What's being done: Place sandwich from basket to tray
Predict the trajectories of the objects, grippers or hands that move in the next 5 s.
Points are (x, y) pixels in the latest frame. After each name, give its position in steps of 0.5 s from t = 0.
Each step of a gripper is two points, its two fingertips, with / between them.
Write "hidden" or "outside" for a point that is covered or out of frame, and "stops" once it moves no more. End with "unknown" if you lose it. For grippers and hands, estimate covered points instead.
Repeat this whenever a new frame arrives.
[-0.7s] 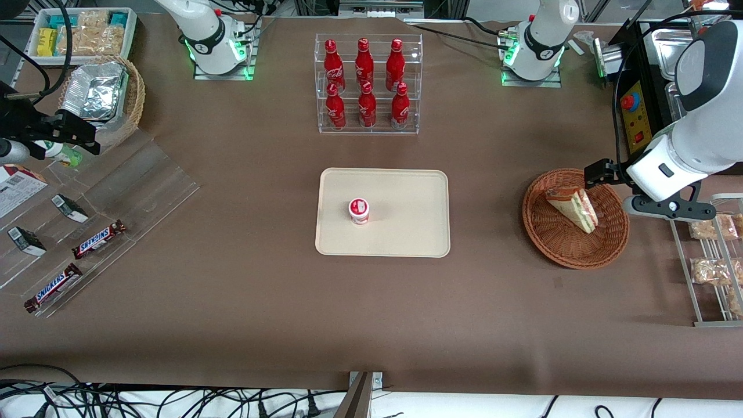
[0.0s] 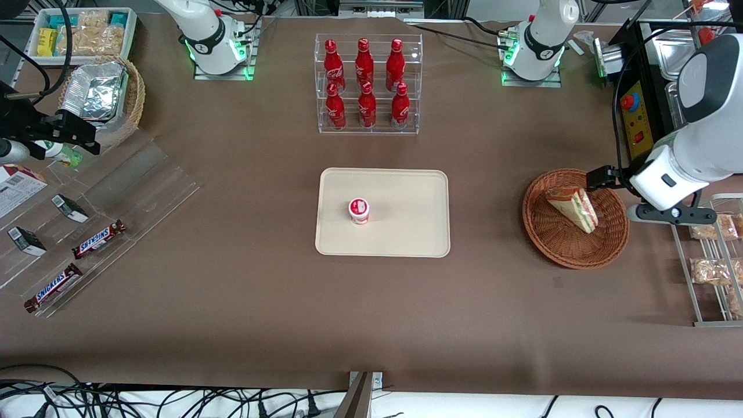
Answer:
wrapped triangular sandwich: (574, 208) (574, 208) (574, 208) (574, 208) (574, 208) (577, 208) (580, 209) (539, 204) (475, 198) (440, 198) (422, 203)
gripper: (589, 188)/(632, 190) (599, 203)/(634, 188) (574, 214)/(601, 193) (565, 209)/(589, 189) (565, 207)/(586, 188) (569, 203)/(578, 195) (576, 194)/(589, 187) (533, 182)/(549, 179) (465, 177)/(480, 175) (432, 179)/(446, 178) (413, 187)/(426, 187)

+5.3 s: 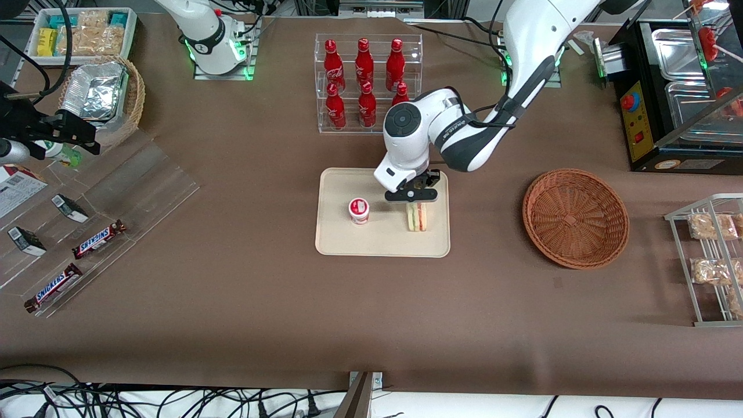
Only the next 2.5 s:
gripper: (409, 190)/(421, 189) (408, 192)/(421, 192) (400, 194)/(429, 191) (413, 205)/(447, 197) (461, 215)/(499, 205) (510, 207)/(553, 204)

